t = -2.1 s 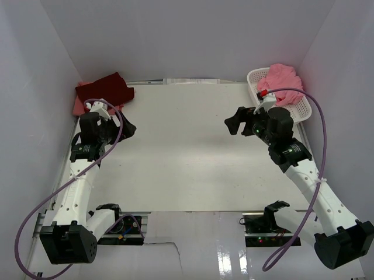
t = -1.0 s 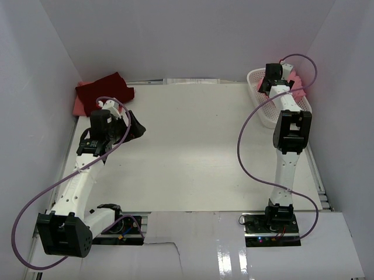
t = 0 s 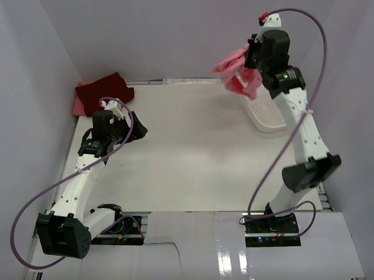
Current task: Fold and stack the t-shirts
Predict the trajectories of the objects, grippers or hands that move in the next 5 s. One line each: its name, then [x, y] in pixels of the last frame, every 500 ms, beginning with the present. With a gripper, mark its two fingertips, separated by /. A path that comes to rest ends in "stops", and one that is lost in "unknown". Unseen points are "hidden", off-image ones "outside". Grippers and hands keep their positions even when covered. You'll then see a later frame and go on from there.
pink t-shirt: [240, 71] [200, 127] [187, 181] [187, 181] [187, 181] [187, 181] [187, 181] [187, 182] [190, 171] [195, 154] [195, 154]
white plastic basket: [268, 102] [269, 100] [270, 98] [281, 96] [284, 95] stops
robot's left gripper: [130, 134]/[147, 129] [128, 134]/[145, 129] [131, 138]/[148, 133] [133, 141]/[150, 136] [132, 144]/[149, 139] [121, 146]/[132, 133] [108, 140]/[113, 124] [108, 140]/[113, 124] [109, 140]/[115, 124] [142, 143]/[153, 132] [168, 121]/[181, 116]
robot's right gripper: [248, 54]/[248, 54] [223, 141]/[240, 139] [218, 127]/[234, 124] [238, 105]/[253, 106] [215, 111]/[231, 108] [179, 182]/[191, 169] [156, 184]/[163, 167] [154, 166]/[154, 166] [214, 112]/[214, 112] [226, 155]/[239, 154] [225, 141]/[238, 139]

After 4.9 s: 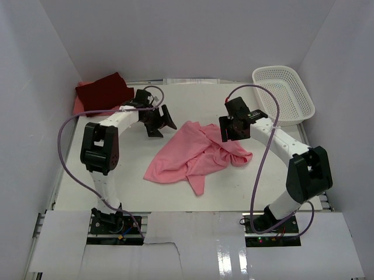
pink t-shirt: [195, 154] [195, 154] [195, 152] [195, 150] [195, 148] [199, 148] [199, 150] [199, 151] [199, 151] [195, 145] [179, 123]
robot's left gripper: [163, 135]/[176, 128] [171, 112]/[184, 110] [180, 127]/[191, 125] [191, 130]/[191, 130] [180, 107]/[180, 107] [173, 117]/[173, 117] [170, 118]/[170, 118] [170, 121]/[170, 121] [168, 121]/[168, 121] [168, 121]/[168, 121] [113, 98]/[113, 98]
robot's right gripper: [225, 140]/[238, 138] [224, 140]/[237, 138] [229, 141]/[242, 140] [229, 141]/[242, 140] [219, 136]/[231, 134] [212, 124]/[220, 124] [213, 127]/[223, 126] [219, 130]/[228, 131] [218, 131]/[222, 132] [222, 127]/[222, 127] [227, 86]/[227, 86]

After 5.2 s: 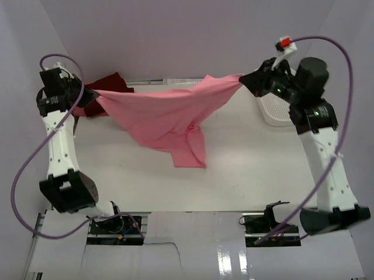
pink t-shirt: [172, 115] [179, 134] [186, 175] [204, 97] [196, 124] [200, 146] [213, 162] [207, 186] [201, 172] [216, 170] [212, 174]
robot's left gripper: [98, 94]/[98, 94] [74, 106]/[74, 106] [115, 130]/[115, 130] [136, 82]/[136, 82] [147, 126]/[147, 126] [146, 123]/[146, 123] [116, 120]/[116, 120] [127, 117]/[127, 117] [142, 123]/[142, 123] [153, 176]/[153, 176] [142, 179]/[156, 171]
robot's right gripper: [241, 77]/[241, 77] [279, 121]/[279, 121] [250, 87]/[250, 87] [244, 31]/[244, 31] [238, 133]/[238, 133] [248, 117]/[248, 117] [293, 129]/[293, 129] [272, 99]/[272, 99] [256, 99]/[256, 99] [250, 122]/[250, 122] [249, 126]/[249, 126]

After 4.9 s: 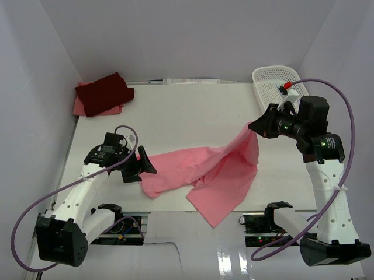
pink t-shirt: [212, 174] [212, 174] [212, 174] [212, 174] [212, 174] [212, 174] [212, 174] [214, 170] [205, 163] [188, 158] [194, 144]
robot's left gripper: [142, 179]/[156, 172] [139, 184]/[152, 177] [138, 173]/[148, 168] [138, 177]/[149, 172] [141, 180]/[149, 177] [142, 179]/[147, 177] [143, 178]/[144, 178] [144, 169]/[144, 169] [135, 110]/[135, 110] [66, 136]/[66, 136] [140, 112]/[140, 112]
robot's right gripper: [249, 125]/[249, 125] [247, 126]/[247, 126] [246, 127]/[246, 127] [246, 126]/[246, 126] [245, 128]/[245, 128] [245, 128]/[245, 128] [244, 129]/[244, 129] [245, 126]/[245, 126] [259, 70]/[259, 70] [316, 152]/[316, 152] [248, 95]/[248, 95]

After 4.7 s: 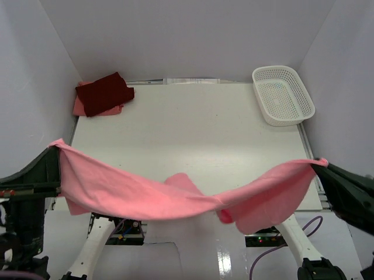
pink t-shirt: [187, 194] [198, 114] [193, 55] [198, 99] [201, 133] [199, 135] [199, 135] [199, 135] [200, 136] [200, 139] [196, 143]
robot's left gripper: [58, 138]/[58, 138] [150, 101]/[150, 101] [124, 70]/[124, 70] [151, 147]/[151, 147] [144, 154]/[151, 150] [136, 169]/[148, 164] [135, 167]/[146, 162] [135, 165]/[145, 162] [138, 163]/[138, 163] [142, 169]/[142, 169] [138, 189]/[138, 189]
robot's right gripper: [314, 149]/[314, 149] [241, 84]/[241, 84] [251, 76]/[251, 76] [236, 154]/[236, 154] [239, 166]/[239, 166] [244, 170]/[244, 170] [250, 164]/[250, 164] [249, 166]/[249, 166] [247, 166]/[247, 166] [251, 166]/[251, 166] [257, 163]/[257, 163]

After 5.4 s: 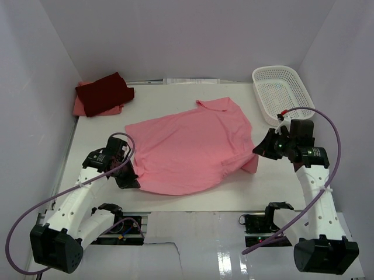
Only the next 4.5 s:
pink t-shirt: [192, 147] [193, 142] [193, 138] stops
robot's left gripper: [139, 186]/[139, 186] [140, 169]/[140, 169] [132, 169]/[132, 169] [130, 160]/[130, 160] [127, 159]/[127, 159] [127, 152]/[127, 152] [119, 155]/[133, 143] [147, 157]/[162, 147] [148, 155]/[163, 145] [137, 156]/[153, 148]
robot's right gripper: [254, 150]/[254, 150] [249, 130]/[249, 130] [244, 119]/[244, 119] [237, 109]/[237, 109] [234, 113]/[234, 113] [235, 112]/[235, 112] [233, 116]/[245, 119] [243, 147]/[249, 148] [249, 153]/[249, 153] [261, 154]/[261, 154]

